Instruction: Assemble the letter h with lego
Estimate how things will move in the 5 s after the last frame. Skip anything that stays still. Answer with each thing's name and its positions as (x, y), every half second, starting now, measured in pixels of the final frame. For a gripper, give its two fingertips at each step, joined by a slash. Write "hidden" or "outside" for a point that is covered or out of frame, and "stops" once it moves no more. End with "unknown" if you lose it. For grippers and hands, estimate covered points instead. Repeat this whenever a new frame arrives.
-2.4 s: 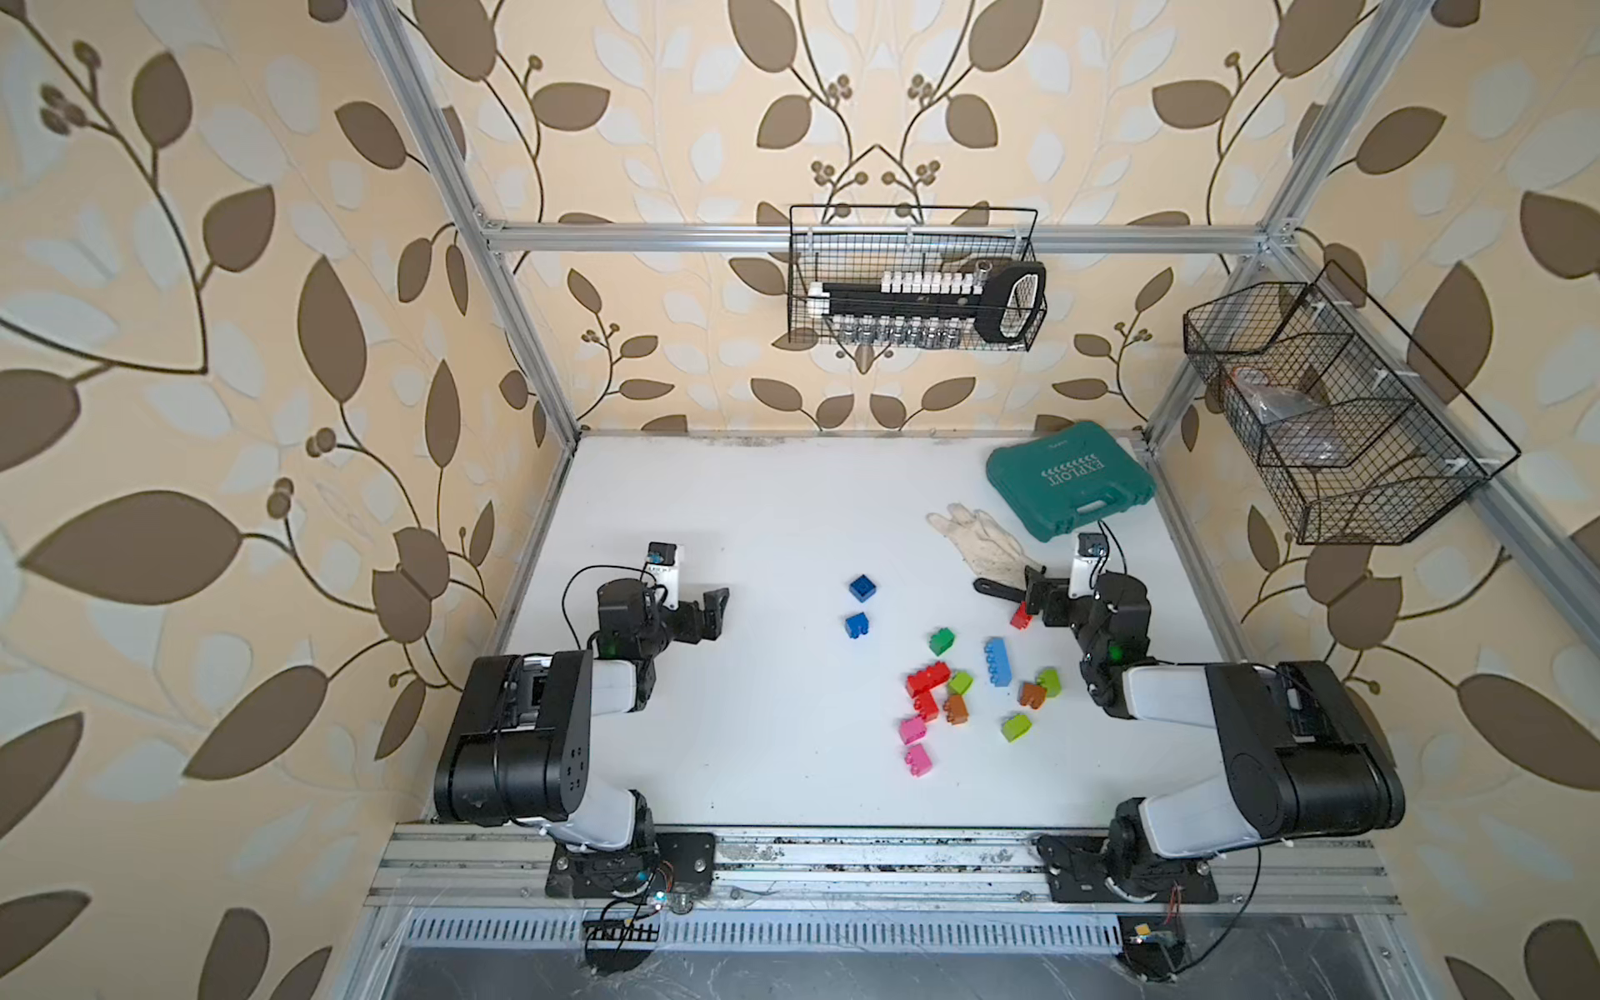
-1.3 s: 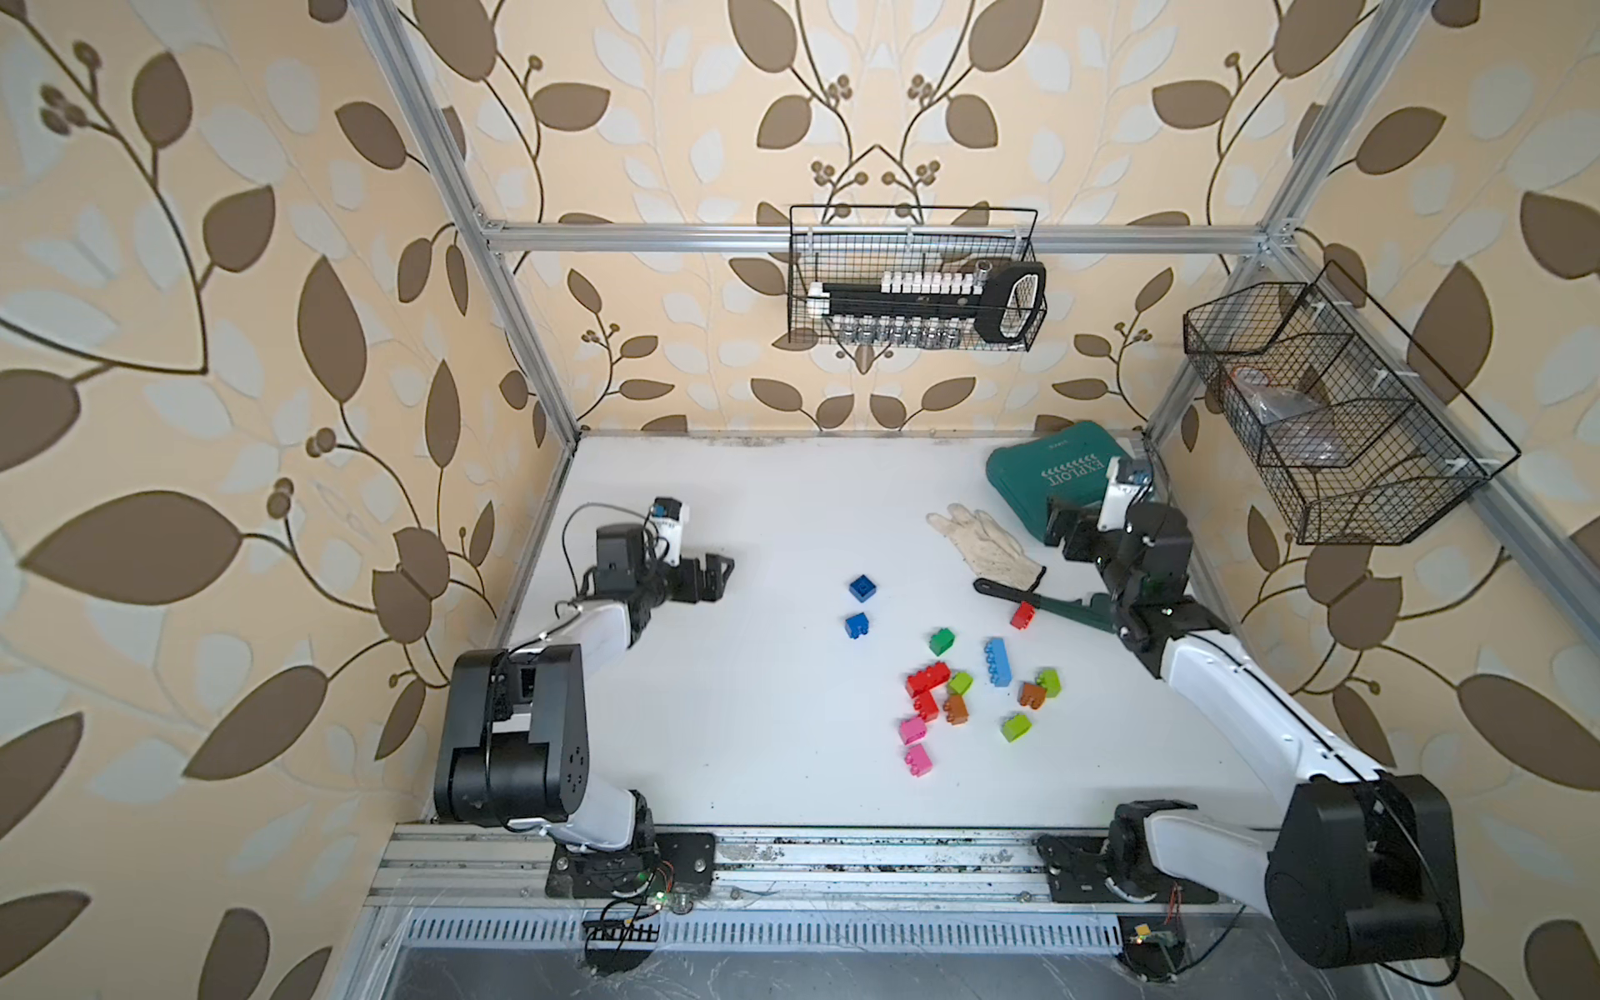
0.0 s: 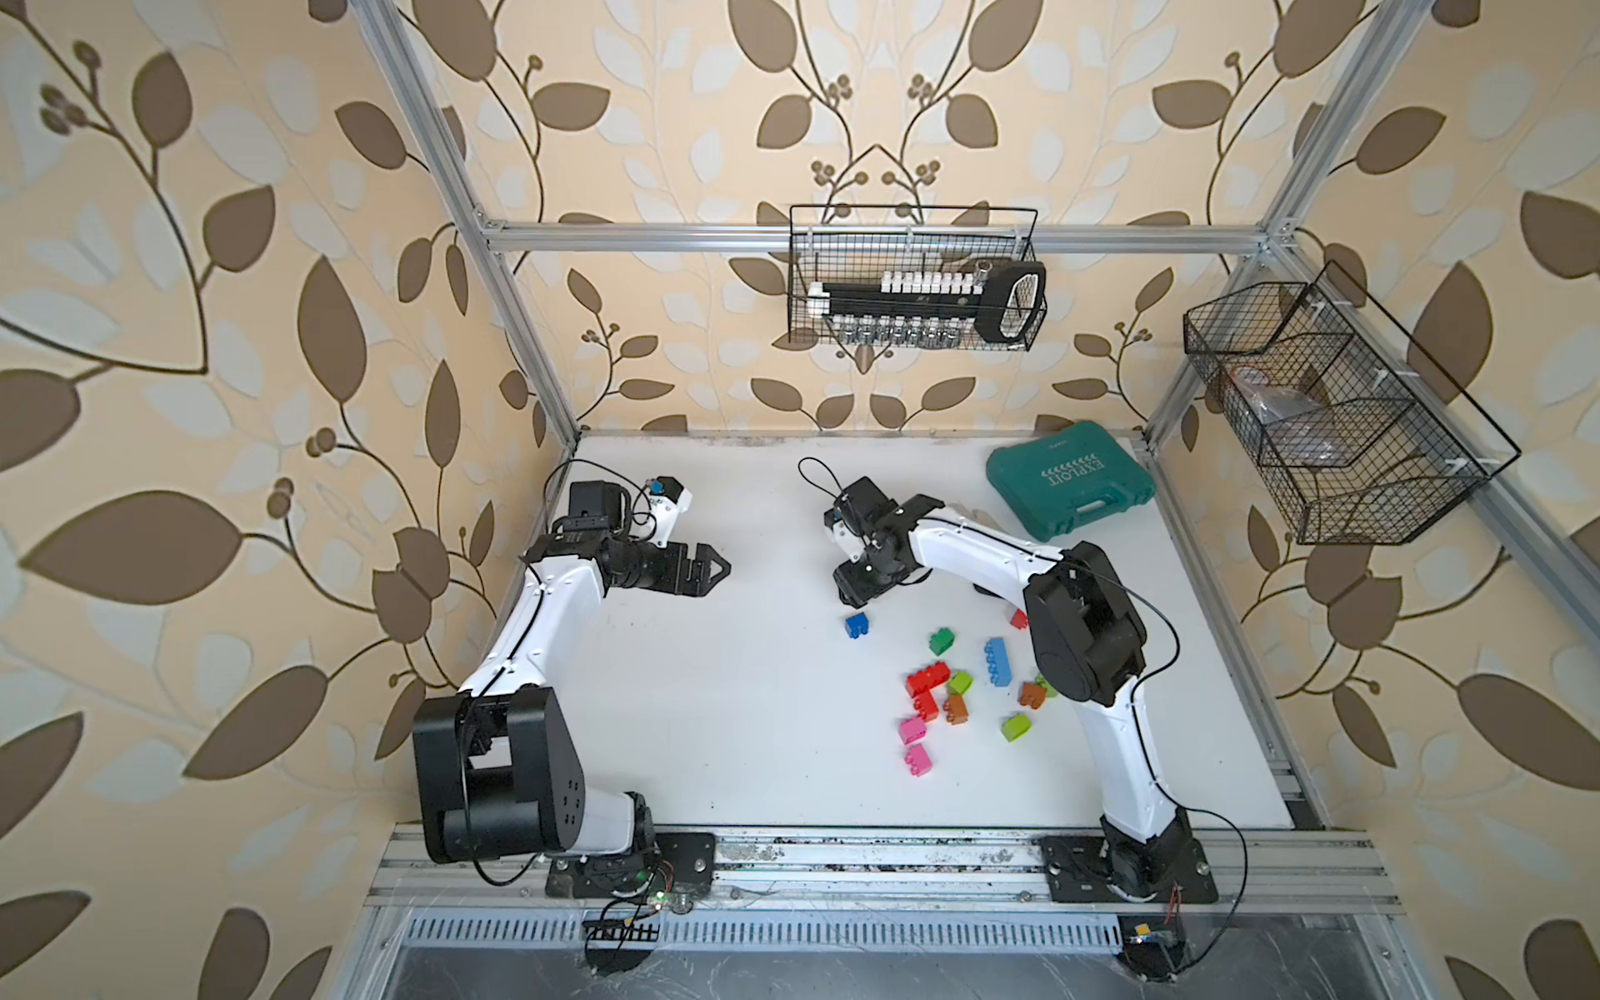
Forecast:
small blue lego brick: hidden hidden (817, 572) (796, 574) (780, 574) (762, 597) hidden hidden hidden (748, 692) (748, 692)
robot's left gripper: (678, 561)/(727, 569) (694, 560)/(737, 568) (759, 547)/(779, 593) (784, 553)/(792, 588) (790, 564)/(794, 582) (765, 594)/(771, 612) (746, 681)/(745, 702) (746, 680)/(745, 707) (754, 629)/(762, 674) (741, 607)/(761, 644) (741, 604)/(764, 639)
robot's right gripper: (846, 597)/(872, 581) (855, 588)/(868, 584) (808, 568)/(816, 574) (779, 579)/(783, 591) (777, 568)/(781, 582) (834, 570)/(848, 593) (925, 601)/(960, 611) (918, 619)/(955, 623) (854, 631)/(889, 621) (848, 632)/(873, 623) (853, 628)/(869, 622)

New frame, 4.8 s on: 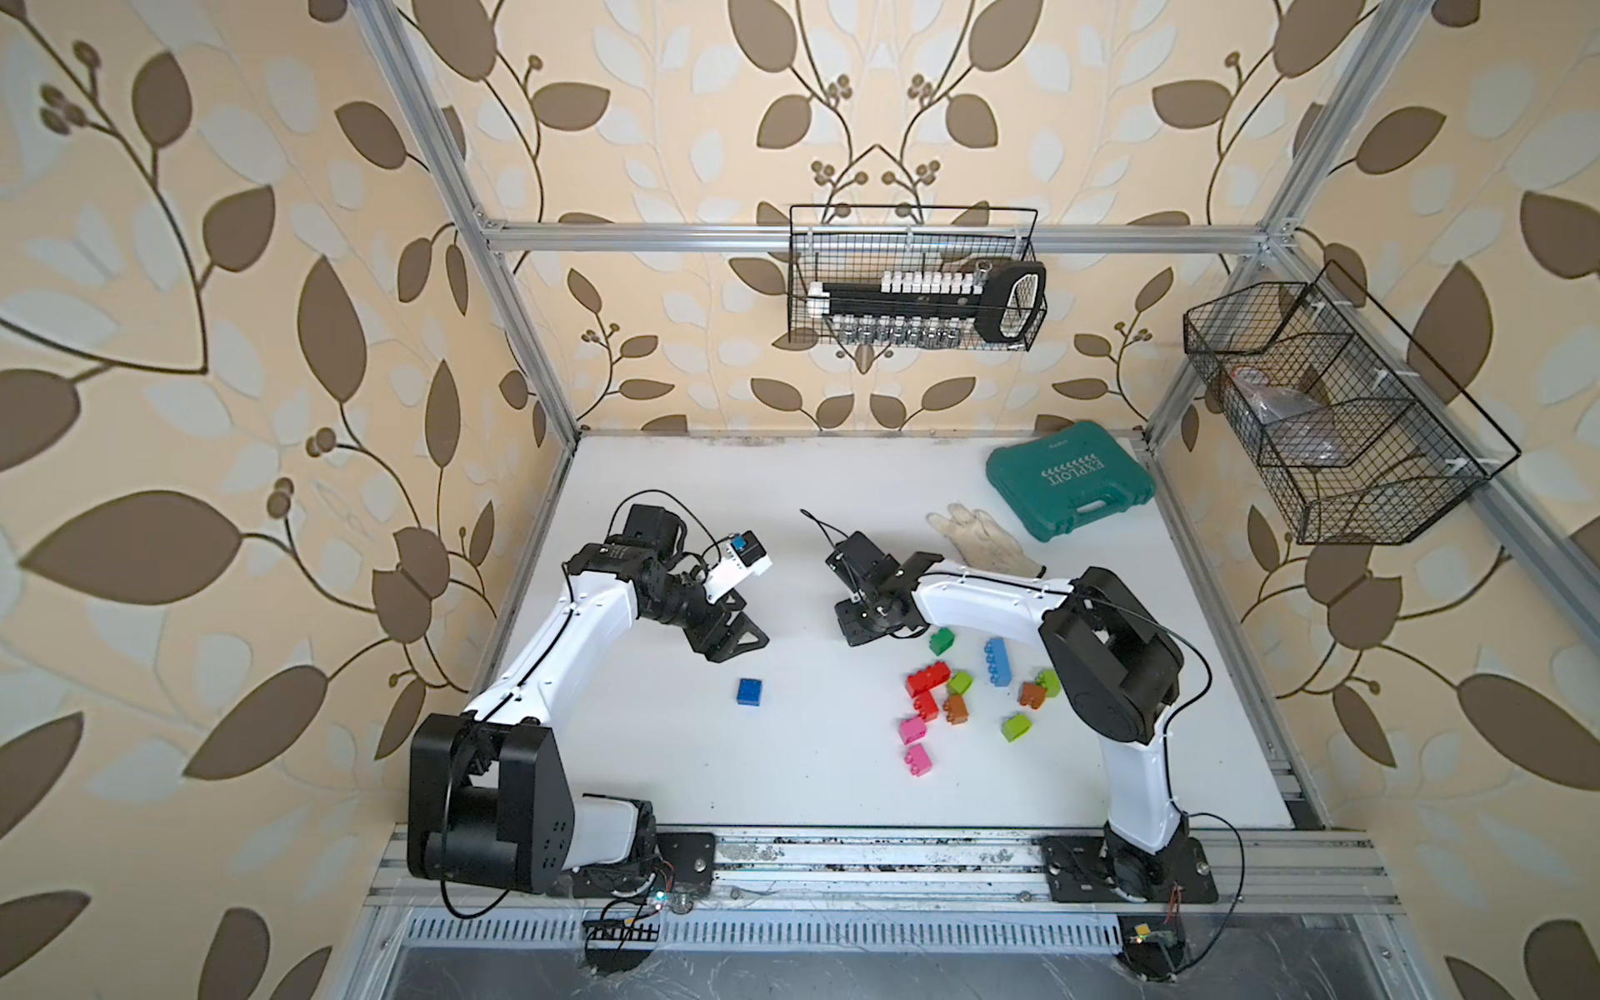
small blue lego brick: hidden hidden hidden (863, 666) (862, 666) (848, 652) (815, 627) (806, 628) (809, 634) (819, 644) (825, 656)
robot's left gripper: (743, 606)/(765, 642) (741, 603)/(764, 638) (739, 611)/(761, 646) (736, 612)/(760, 646) (739, 614)/(762, 650) (764, 602)/(782, 645) (791, 604)/(802, 640) (802, 625)/(805, 639) (806, 634)/(808, 647) (816, 644)/(818, 655) (822, 663)/(825, 673)
robot's right gripper: (850, 627)/(867, 620) (868, 670)/(885, 665) (851, 675)/(872, 668) (842, 646)/(874, 638) (852, 668)/(878, 665) (844, 641)/(858, 649) (801, 618)/(808, 630) (795, 619)/(802, 631) (808, 613)/(820, 634) (875, 653)/(887, 619) (840, 702)/(831, 661)

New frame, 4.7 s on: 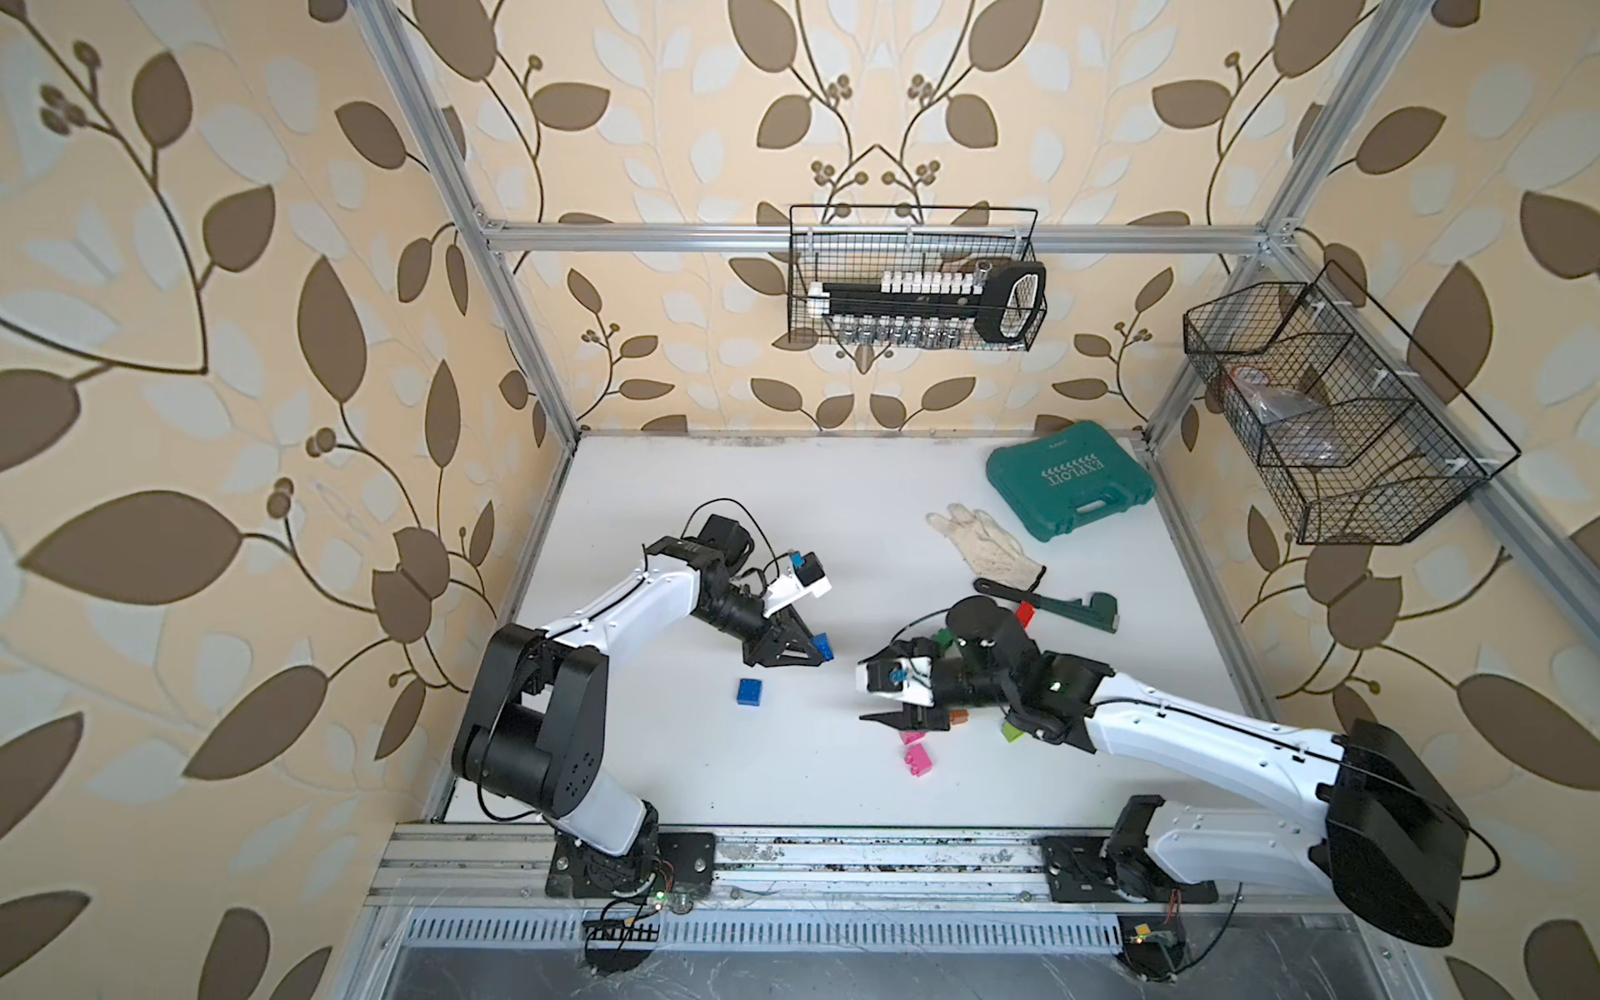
small blue lego brick: (748, 692) (748, 692) (748, 692) (748, 692) (748, 692) (748, 692) (748, 691) (758, 682) (764, 676) (769, 673) (828, 668)
small blue lego brick: (823, 647) (827, 662) (830, 670) hidden (754, 683) (750, 684) (748, 685) (758, 677) (764, 671) (769, 668) (828, 665)
robot's left gripper: (819, 651)/(821, 662) (821, 665)/(824, 676) (814, 664)/(821, 684) (703, 595)/(746, 619) (629, 607)/(686, 608) (614, 611)/(672, 609) (620, 612)/(678, 609) stops
robot's right gripper: (862, 713)/(860, 668) (833, 690)/(824, 653) (820, 674)/(817, 656) (778, 682)/(779, 665) (756, 693)/(760, 679) (746, 698)/(750, 683) (748, 694)/(752, 678) (758, 685)/(761, 670) (764, 679)/(769, 665) (774, 675)/(780, 662) (834, 675)/(841, 662)

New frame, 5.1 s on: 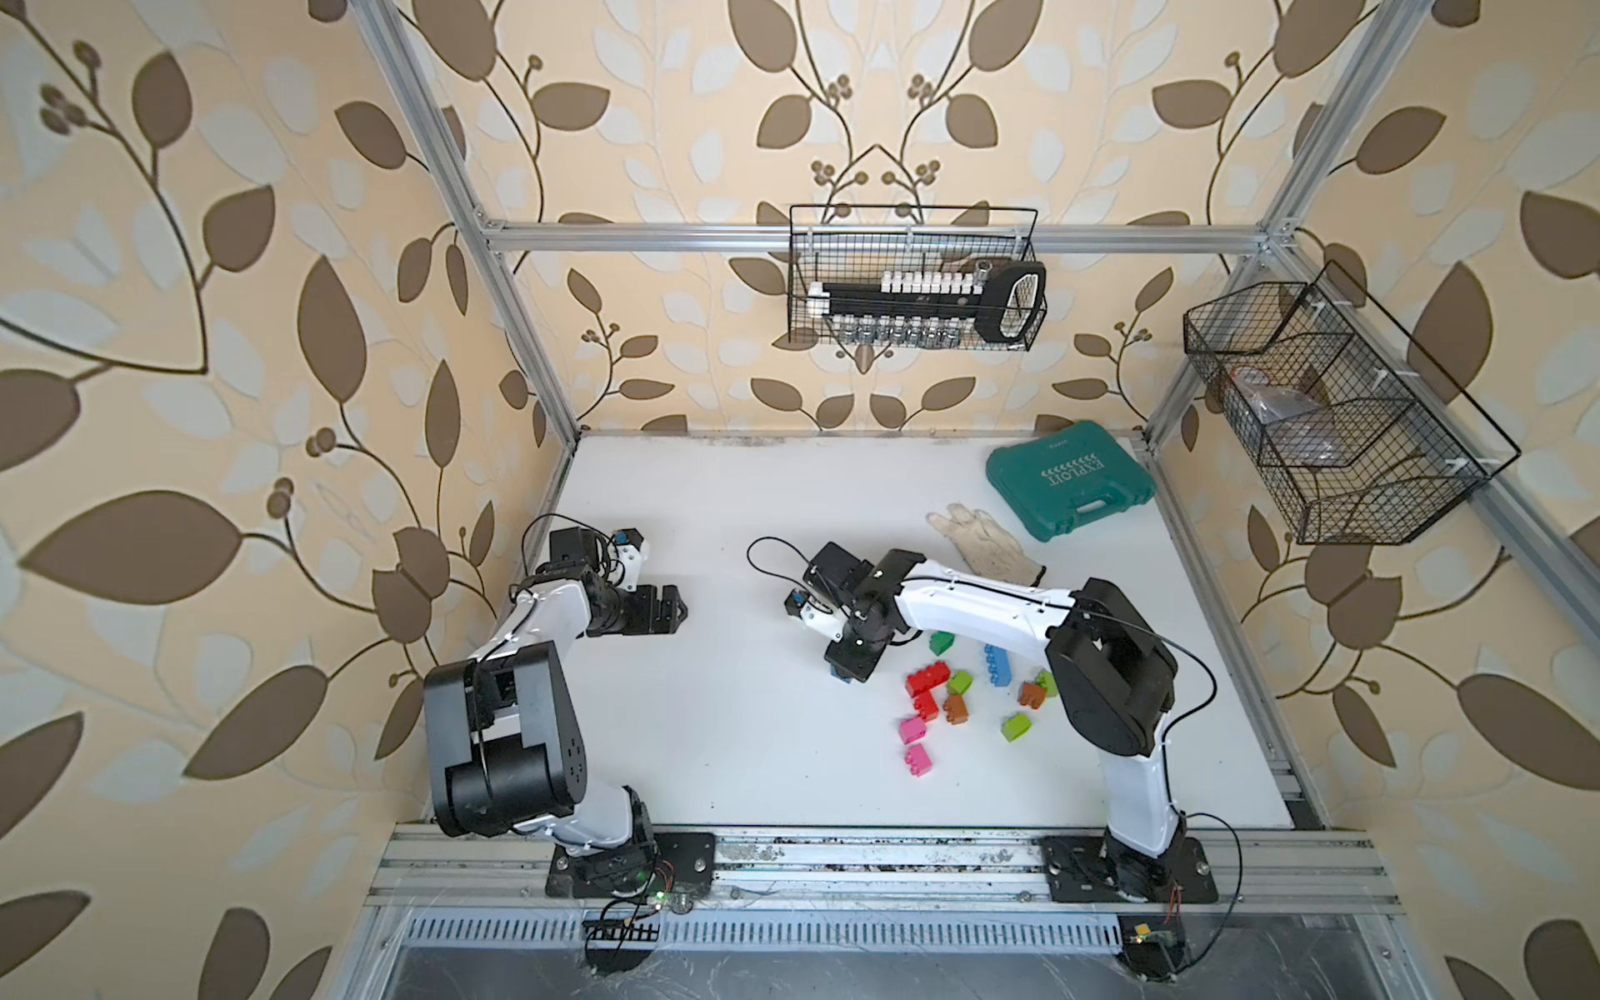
dark green lego brick: (940, 640) hidden (940, 640) (935, 642) hidden hidden hidden hidden (768, 697) stops
robot's left gripper: (629, 616)/(684, 613) (626, 612)/(682, 611) (635, 613)/(689, 616) (641, 596)/(692, 605) (653, 594)/(701, 601) (676, 589)/(721, 600) (643, 605)/(696, 611) (639, 609)/(693, 614) (644, 609)/(697, 614) (660, 609)/(711, 617) (666, 607)/(716, 618)
robot's right gripper: (843, 673)/(852, 658) (858, 662)/(883, 631) (942, 621)/(975, 622) (915, 647)/(943, 640) (912, 644)/(928, 639) (817, 612)/(830, 603) (733, 695)/(744, 682) (750, 704)/(766, 682) (784, 655)/(806, 632) (954, 659)/(985, 651) (953, 692)/(980, 681)

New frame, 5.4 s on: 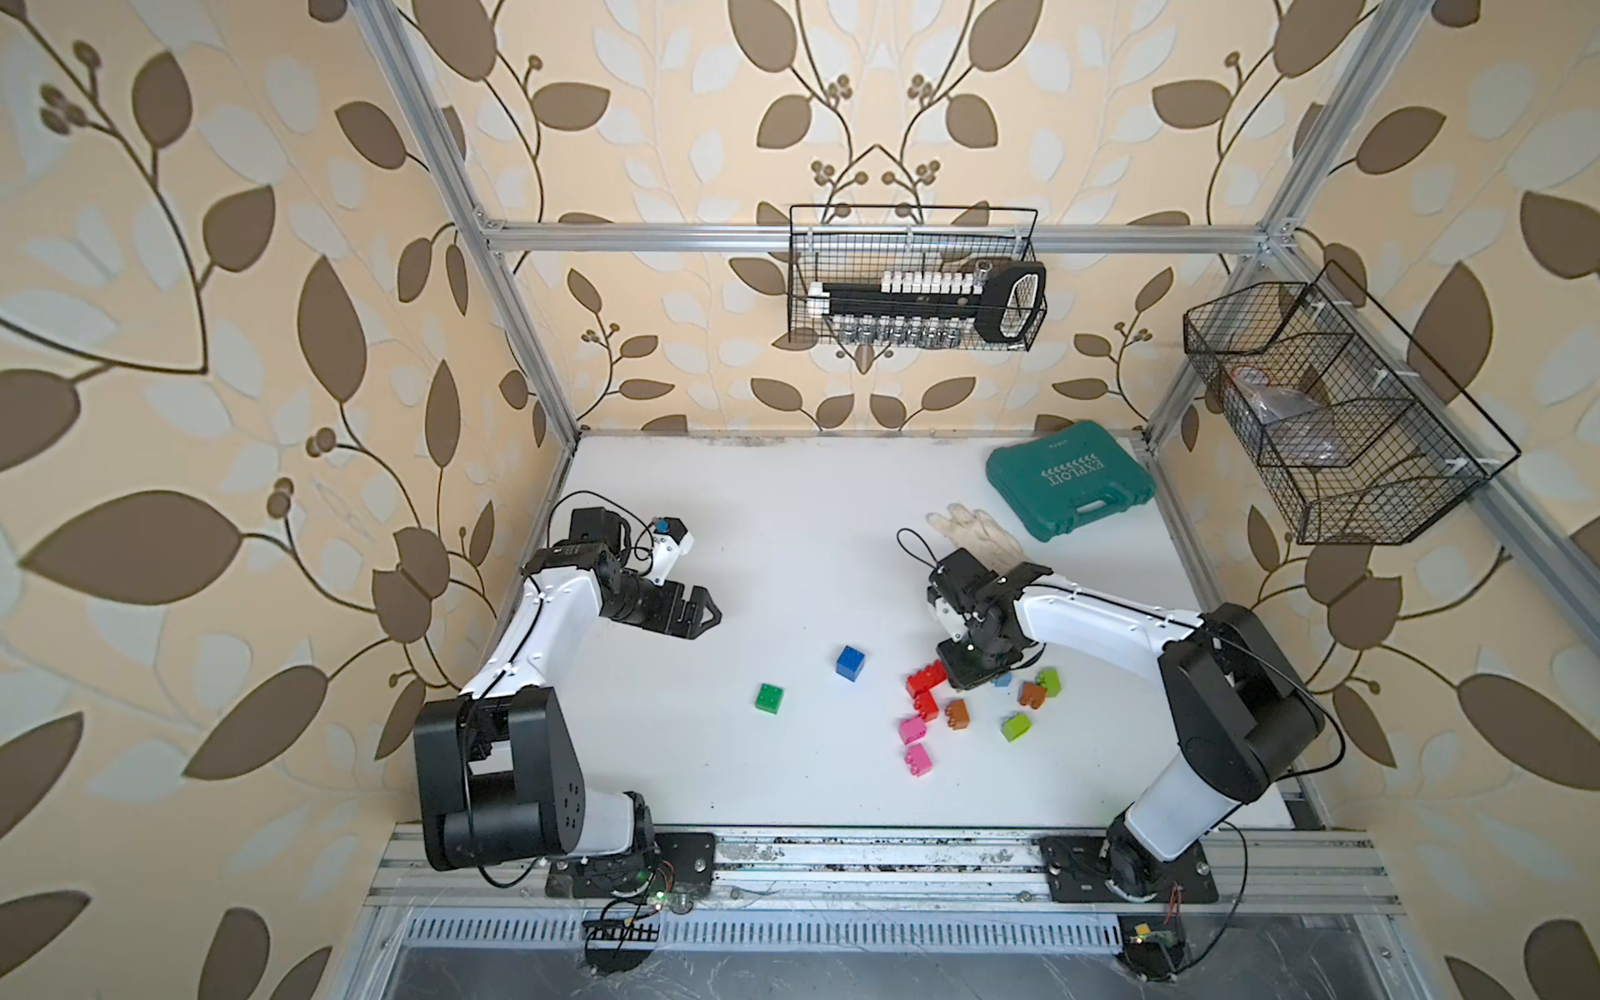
lime green lego brick: (957, 677) (883, 625) (770, 629) (760, 635) (760, 635) hidden (760, 665) (763, 677) (766, 692) (759, 688) hidden
robot's left gripper: (668, 608)/(718, 619) (707, 578)/(749, 591) (643, 620)/(695, 622) stops
robot's right gripper: (956, 681)/(970, 675) (894, 620)/(906, 610) (759, 633)/(768, 622) (758, 648)/(773, 629) (744, 621)/(761, 604) (752, 642)/(764, 631) (756, 662)/(765, 650) (759, 686)/(765, 672) (763, 699)/(768, 685) (759, 696)/(765, 682) (780, 673)/(790, 661)

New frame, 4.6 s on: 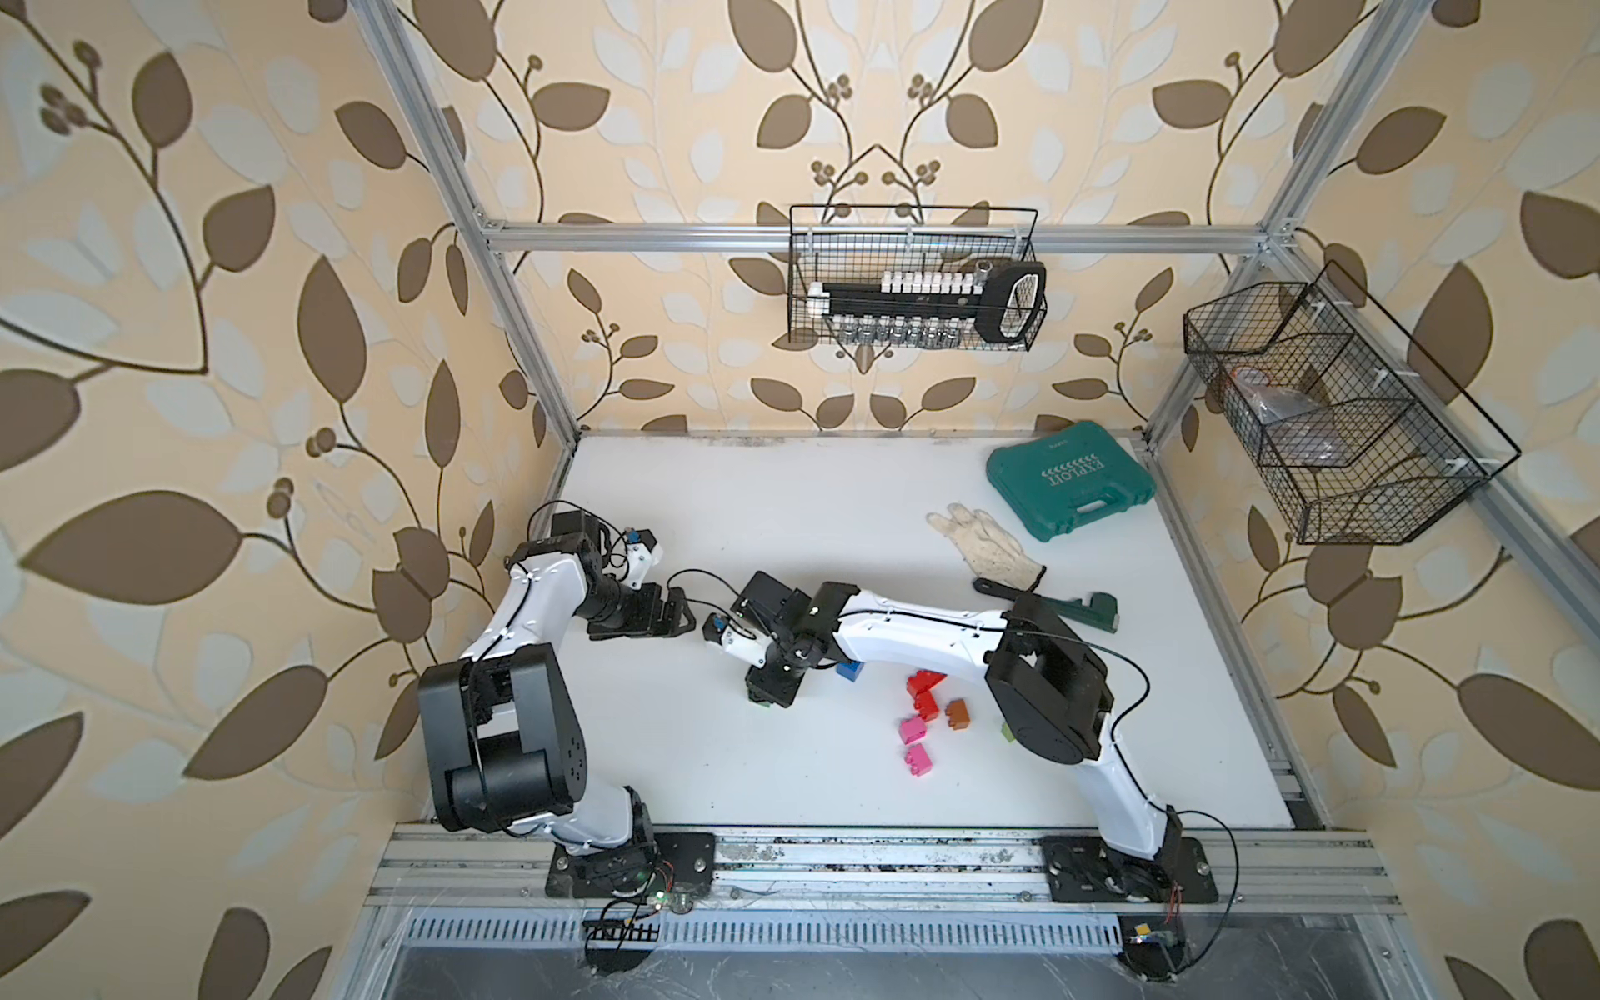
lime green lego brick: (757, 687) hidden hidden (835, 618) stops
orange lego brick: (957, 712) (957, 712) (957, 712) (957, 712) (959, 714) (957, 707) (903, 645) (801, 695) (776, 714) (787, 719) (792, 720)
robot's left gripper: (638, 629)/(692, 626) (635, 622)/(690, 621) (635, 619)/(690, 618) (640, 611)/(694, 611) (658, 607)/(707, 609) (680, 605)/(724, 611) (741, 577)/(768, 611) (741, 621)/(761, 667) (698, 635)/(728, 676) (701, 642)/(724, 693) (738, 665)/(743, 729)
robot's right gripper: (759, 695)/(766, 680) (807, 646)/(819, 637) (829, 629)/(853, 614) (926, 642)/(957, 635) (945, 698)/(973, 697) (955, 708)/(967, 708) (888, 626)/(899, 628) (791, 698)/(801, 699) (767, 703)/(779, 704) (780, 703)/(798, 706) (782, 703)/(809, 706)

